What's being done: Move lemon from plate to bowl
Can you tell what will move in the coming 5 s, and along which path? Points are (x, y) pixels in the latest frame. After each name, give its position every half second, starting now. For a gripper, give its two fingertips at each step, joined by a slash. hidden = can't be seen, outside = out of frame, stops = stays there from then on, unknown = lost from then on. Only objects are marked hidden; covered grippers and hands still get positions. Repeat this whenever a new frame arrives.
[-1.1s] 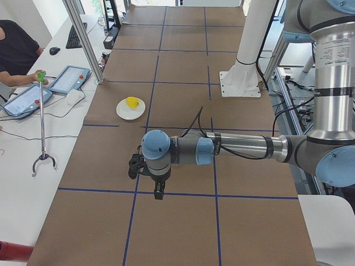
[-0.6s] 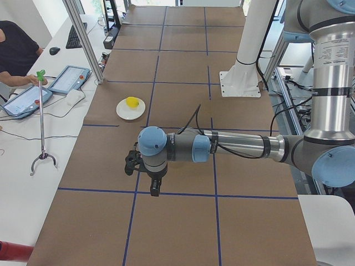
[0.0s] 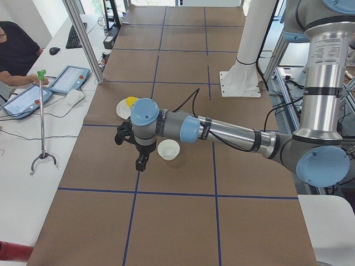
yellow lemon: (132, 102) (132, 102) (132, 102) (132, 102) (132, 102) (132, 102) (132, 102) (131, 101) (136, 106) (142, 112) (149, 120)
robot's left gripper: (143, 168)/(151, 150) (139, 137)/(148, 122) (141, 114)/(148, 103) (135, 107)/(140, 96) (128, 104)/(132, 94) (128, 105)/(132, 95) (131, 108)/(134, 98) (131, 107)/(134, 100) (126, 103)/(129, 96) (137, 107)/(139, 99) (151, 131)/(152, 122)

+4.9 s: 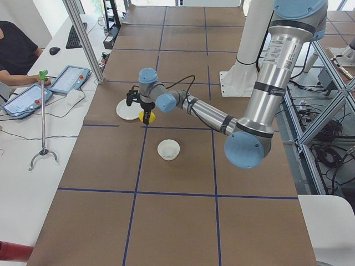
yellow lemon: (147, 117) (155, 127) (163, 137) (168, 146) (168, 148) (168, 150) (168, 150) (168, 150) (168, 150) hidden hidden
robot's left gripper: (147, 124)/(149, 115) (159, 142)/(160, 132) (165, 148)/(165, 139) (169, 152)/(170, 142) (170, 152)/(171, 139) (166, 144)/(169, 130) (146, 140)/(154, 128) (145, 168)/(152, 150) (160, 191)/(163, 171) (165, 196)/(168, 176) (165, 197)/(168, 177)

